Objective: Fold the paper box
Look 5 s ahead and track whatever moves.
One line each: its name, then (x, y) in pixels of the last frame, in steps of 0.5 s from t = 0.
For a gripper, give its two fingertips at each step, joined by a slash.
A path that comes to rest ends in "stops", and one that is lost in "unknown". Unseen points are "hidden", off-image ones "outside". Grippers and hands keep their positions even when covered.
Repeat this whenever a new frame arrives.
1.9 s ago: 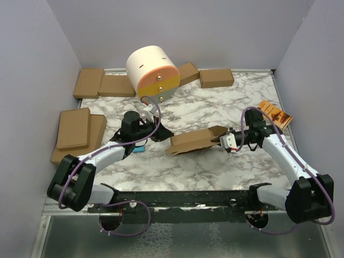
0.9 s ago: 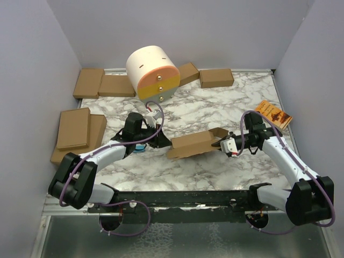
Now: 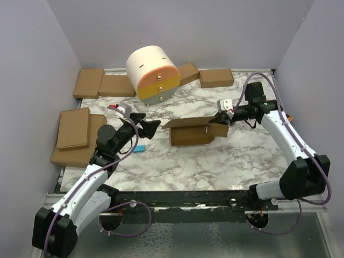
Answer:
brown cardboard box with hinged lid: (195, 131) (197, 130) (199, 131) (200, 132) (200, 132) (198, 133) (196, 129) (194, 125) (194, 124) (195, 121) (196, 119)
robot's left gripper: (147, 114)/(160, 121) (153, 105)/(162, 118) (170, 113)/(175, 123) (180, 119)/(182, 123) (182, 124)/(182, 124) (181, 126)/(181, 126) (175, 125)/(175, 125) (174, 123)/(174, 123) (174, 122)/(174, 122) (176, 116)/(176, 116) (181, 115)/(181, 115)
robot's right gripper: (209, 122)/(209, 120) (210, 121)/(209, 120) (210, 122)/(210, 121) (211, 122)/(211, 122) (211, 123)/(211, 122) (213, 124)/(211, 115) (229, 118)/(235, 106) (227, 121)/(231, 114) (223, 122)/(224, 121) (222, 116)/(223, 115) (217, 116)/(218, 116)

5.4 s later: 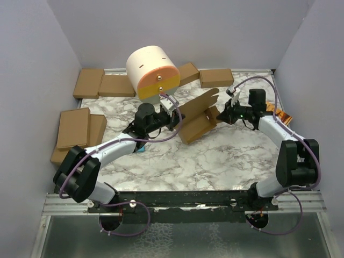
brown cardboard box with hinged lid: (197, 117) (197, 121) (196, 121) (197, 122) (198, 122) (198, 123) (197, 124) stops
robot's right gripper: (217, 117)/(217, 117) (213, 122)/(214, 121) (209, 125)/(211, 122) (211, 123)/(211, 123) (213, 120)/(214, 120) (214, 119)/(218, 116) (212, 122)/(217, 117) (211, 126)/(214, 123) (210, 127)/(212, 125) (209, 128)/(211, 127) (208, 130)/(210, 128)

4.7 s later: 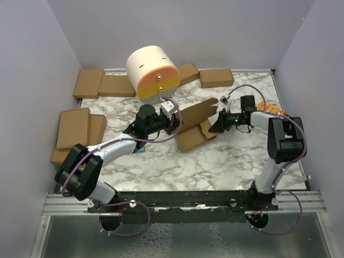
robot's right gripper: (209, 130)/(211, 128) (207, 128)/(210, 126) (208, 125)/(209, 124) (207, 125)/(209, 123) (207, 126)/(209, 124) (207, 124)/(208, 123) (207, 124)/(208, 123) (208, 126)/(214, 118) (213, 138)/(213, 130) (212, 144)/(212, 143) (212, 135)/(212, 133)

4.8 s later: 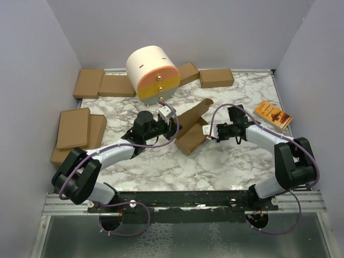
brown cardboard box with hinged lid: (192, 127) (193, 125) (192, 125) (193, 126) (196, 126) (198, 123) (196, 122) stops
robot's left gripper: (183, 127)/(183, 127) (180, 124)/(180, 124) (180, 123)/(180, 123) (182, 125)/(182, 125) (183, 124)/(183, 124) (184, 116)/(184, 116) (181, 115)/(184, 118) (161, 105)/(170, 111) (141, 132)/(152, 132) (137, 141)/(138, 141) (136, 149)/(136, 149)
robot's right gripper: (212, 135)/(212, 134) (219, 136)/(219, 134) (217, 139)/(217, 138) (215, 136)/(215, 134) (220, 121)/(227, 105) (224, 122)/(229, 107) (224, 120)/(230, 106) (224, 120)/(230, 106) stops

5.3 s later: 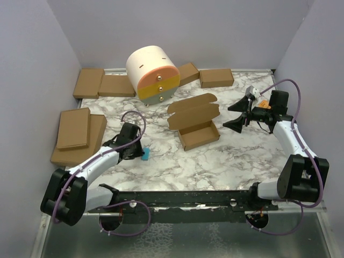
small blue block: (145, 154) (148, 156) (149, 156) (149, 155) (149, 155) (148, 156) (149, 154) (168, 145) (190, 135) hidden hidden
robot's left gripper: (143, 153)/(144, 153) (141, 156)/(149, 154) (140, 162)/(152, 155) (142, 158)/(153, 152) (142, 158)/(153, 151) (145, 157)/(149, 154) (148, 151)/(152, 149) (176, 135)/(180, 137) (196, 128)/(198, 131) (197, 130)/(201, 137) (192, 125)/(198, 133)

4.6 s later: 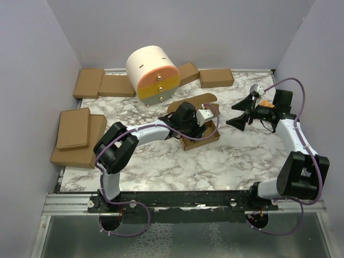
small blue block: hidden hidden (197, 136) (197, 136) (197, 136) (197, 136) (197, 136) (197, 136) (195, 135) (192, 131) (192, 131)
robot's left gripper: (197, 129)/(201, 137) (190, 122)/(197, 131) (159, 114)/(172, 118) (160, 120)/(170, 121) (165, 119)/(173, 119) (170, 116)/(175, 117) (171, 118)/(175, 118) (173, 117)/(173, 117) (175, 117)/(175, 117) (177, 116)/(177, 116) (180, 116)/(180, 116)
robot's right gripper: (227, 121)/(232, 107) (227, 121)/(233, 106) (228, 103)/(233, 93) (220, 104)/(224, 97) (214, 109)/(216, 104) (214, 109)/(215, 106) (213, 109)/(214, 106) (214, 108)/(214, 107) (216, 112)/(216, 111) (213, 108)/(214, 108) (216, 112)/(217, 111)

